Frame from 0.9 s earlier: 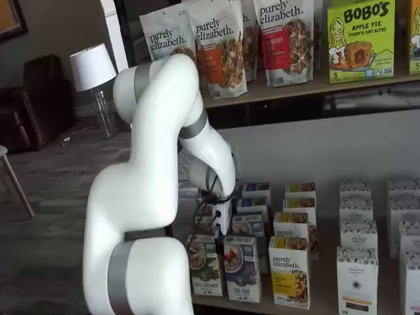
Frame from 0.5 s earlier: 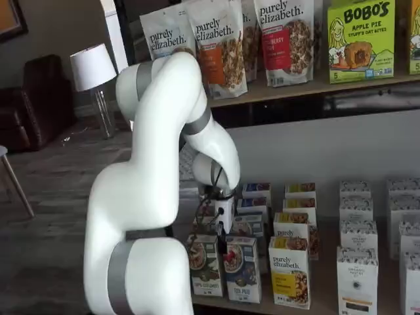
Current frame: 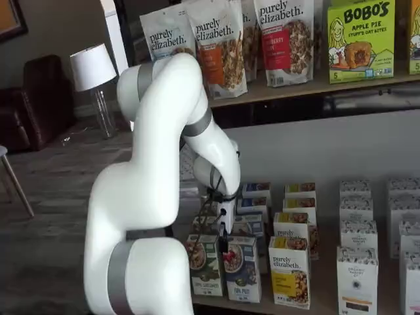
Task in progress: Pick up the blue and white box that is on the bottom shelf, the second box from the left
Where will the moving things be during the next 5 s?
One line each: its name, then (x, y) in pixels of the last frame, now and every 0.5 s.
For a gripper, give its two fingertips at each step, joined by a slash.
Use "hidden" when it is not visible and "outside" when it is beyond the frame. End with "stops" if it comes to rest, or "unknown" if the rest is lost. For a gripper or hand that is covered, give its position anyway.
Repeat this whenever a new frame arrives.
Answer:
gripper: (224, 249)/(229, 229) (226, 249)/(231, 228) (228, 252)/(233, 231) (230, 253)/(234, 232) (231, 254)/(235, 233) (233, 256)/(237, 236) (235, 258)/(239, 238) (236, 258)/(239, 241) (237, 257)/(240, 243) stops

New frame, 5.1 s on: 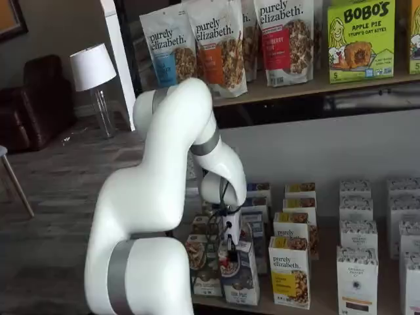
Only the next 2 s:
blue and white Flax Plus box: (239, 273) (232, 277) (226, 282) (217, 279) (211, 266)
gripper: (234, 257)/(236, 245) (228, 260)/(230, 248) (221, 265)/(224, 252) (210, 267)/(213, 253) (201, 253)/(205, 239)

